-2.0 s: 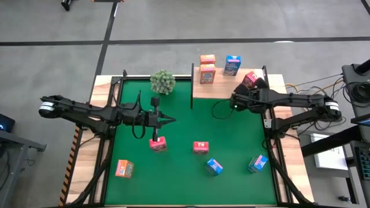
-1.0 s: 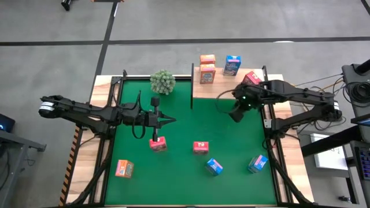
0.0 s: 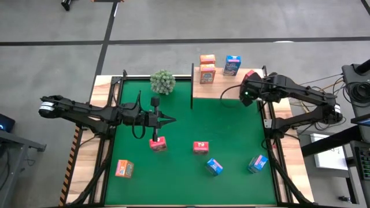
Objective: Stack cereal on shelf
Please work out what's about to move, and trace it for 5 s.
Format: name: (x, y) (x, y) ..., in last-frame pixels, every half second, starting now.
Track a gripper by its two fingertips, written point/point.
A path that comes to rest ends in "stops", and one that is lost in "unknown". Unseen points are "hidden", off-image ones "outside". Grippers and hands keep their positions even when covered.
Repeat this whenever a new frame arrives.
robot's right gripper: (254, 87)/(254, 87) (253, 81)/(253, 81) (257, 83)/(257, 83) (253, 83)/(253, 83) (243, 80)/(243, 80) (249, 79)/(249, 79) (249, 86)/(249, 86) (245, 85)/(245, 85) (245, 83)/(245, 83) (242, 79)/(242, 79) (247, 79)/(247, 79)

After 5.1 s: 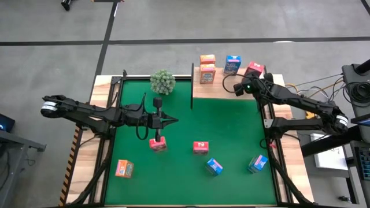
robot's left gripper: (178, 120)/(178, 120) (178, 120)/(178, 120) (178, 120)/(178, 120) (178, 120)/(178, 120) (178, 120)/(178, 120) (178, 120)/(178, 120) (178, 120)/(178, 120) (178, 120)/(178, 120) (181, 125)/(181, 127) (165, 134)/(165, 142) (161, 138)/(161, 148)
robot's right gripper: (248, 78)/(248, 78) (251, 83)/(251, 83) (254, 75)/(254, 75) (253, 76)/(253, 76) (252, 72)/(252, 72) (251, 74)/(251, 74) (235, 87)/(235, 87) (226, 100)/(226, 100) (226, 101)/(226, 101) stops

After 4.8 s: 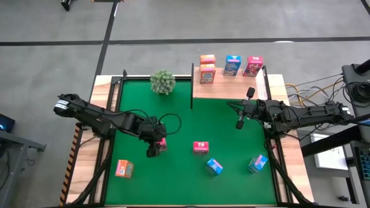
pink cereal box: (158, 144) (158, 144) (159, 145) (160, 145) (159, 144) (159, 144) (164, 142) (186, 126) (206, 99) (219, 84) (229, 82)
robot's left gripper: (161, 137)/(162, 147) (161, 140)/(162, 149) (162, 141)/(162, 150) (161, 139)/(162, 150) (158, 136)/(159, 149) (157, 137)/(159, 148) (160, 140)/(160, 146) (185, 124)/(185, 132) (197, 89)/(199, 96) (214, 81)/(216, 87) (224, 79)/(226, 85)
robot's right gripper: (226, 102)/(226, 102) (226, 104)/(226, 104) (228, 104)/(228, 104) (229, 103)/(229, 103) (228, 103)/(228, 103) (228, 103)/(228, 103) (230, 102)/(230, 102) (239, 100)/(239, 100) (250, 103)/(250, 103) stops

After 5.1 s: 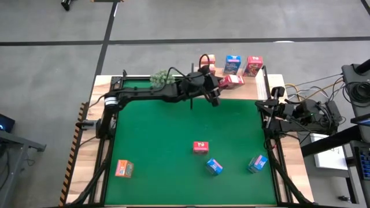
pink cereal box: (231, 82) (231, 84) (218, 87) stops
robot's left gripper: (225, 79)/(228, 85) (226, 80)/(228, 86) (225, 78)/(228, 86) (227, 72)/(231, 79) (229, 74)/(231, 83) (218, 90)/(220, 100) (192, 96)/(195, 105) (177, 99)/(179, 107) (176, 102)/(178, 110) stops
robot's right gripper: (249, 104)/(249, 104) (249, 104)/(249, 104) (249, 103)/(249, 103) (249, 103)/(249, 103) (249, 103)/(249, 103) (240, 104)/(240, 104) (238, 104)/(238, 104) (236, 105)/(236, 105) (230, 104)/(230, 104) (235, 90)/(235, 90) (227, 81)/(227, 81)

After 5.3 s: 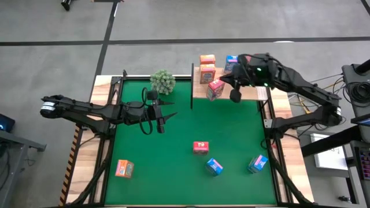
robot's right gripper: (219, 79)/(219, 79) (212, 75)/(212, 75) (211, 81)/(211, 76) (218, 88)/(218, 77) (219, 88)/(219, 77) (217, 87)/(217, 77) (218, 85)/(219, 74) (215, 86)/(215, 75) (213, 90)/(213, 80) (215, 88)/(215, 80) (225, 84)/(226, 77)

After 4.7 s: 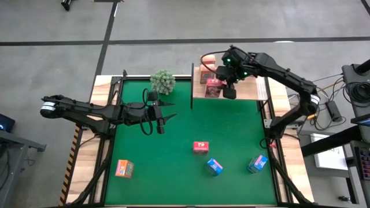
pink cereal box: (214, 88) (219, 87) (221, 87) (222, 87) (222, 87) (222, 86) (231, 83) (241, 80) (249, 78) stops
robot's right gripper: (218, 88)/(219, 80) (226, 84)/(227, 76) (220, 85)/(222, 76) (222, 85)/(224, 74) (222, 88)/(224, 79) (223, 87)/(224, 80) (224, 86)/(225, 81) (239, 79)/(241, 74) (249, 78)/(252, 73) (247, 80)/(251, 73) (246, 75)/(251, 68)

